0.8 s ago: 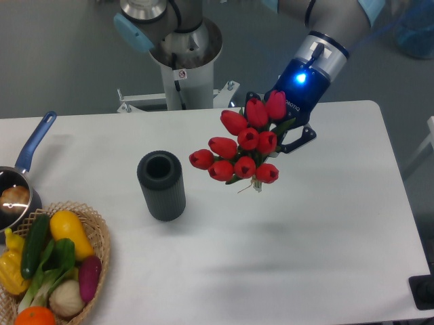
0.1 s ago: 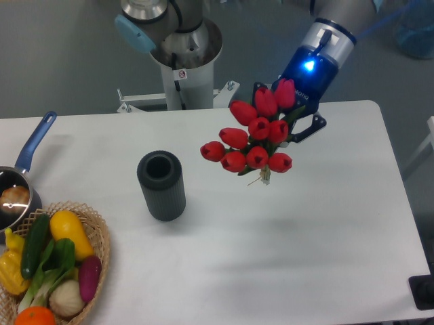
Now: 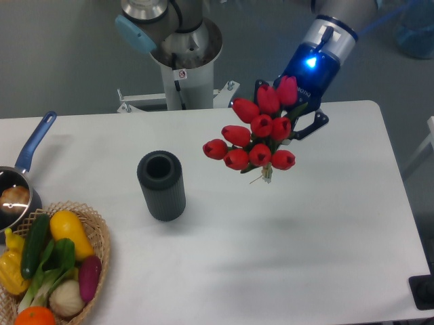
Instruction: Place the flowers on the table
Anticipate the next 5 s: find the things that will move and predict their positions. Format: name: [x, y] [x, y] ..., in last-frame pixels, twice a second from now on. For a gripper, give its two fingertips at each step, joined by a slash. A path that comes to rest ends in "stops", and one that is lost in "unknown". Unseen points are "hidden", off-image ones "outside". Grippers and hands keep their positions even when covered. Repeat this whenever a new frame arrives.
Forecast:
red tulip bouquet: [258, 128] [263, 123] [273, 127] [269, 146] [264, 165] [265, 171] [264, 173] [260, 179] [256, 188] [255, 190] [255, 193]
gripper: [273, 156]/[255, 145] [281, 142]/[262, 134] [295, 136]/[277, 129] [288, 142]/[272, 134] [281, 161]/[267, 152] [282, 170]/[269, 161] [284, 164]/[272, 155] [274, 177]/[263, 168] [271, 186]/[259, 176] stops

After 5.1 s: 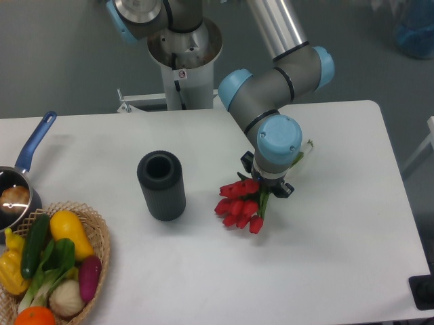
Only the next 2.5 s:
red tulip bouquet: [255, 193] [256, 198] [259, 203] stops
gripper: [270, 190]/[257, 179] [272, 194]/[258, 182] [285, 202]/[264, 186] [299, 203]/[269, 182] [304, 214]/[270, 194] [301, 217]/[267, 197]

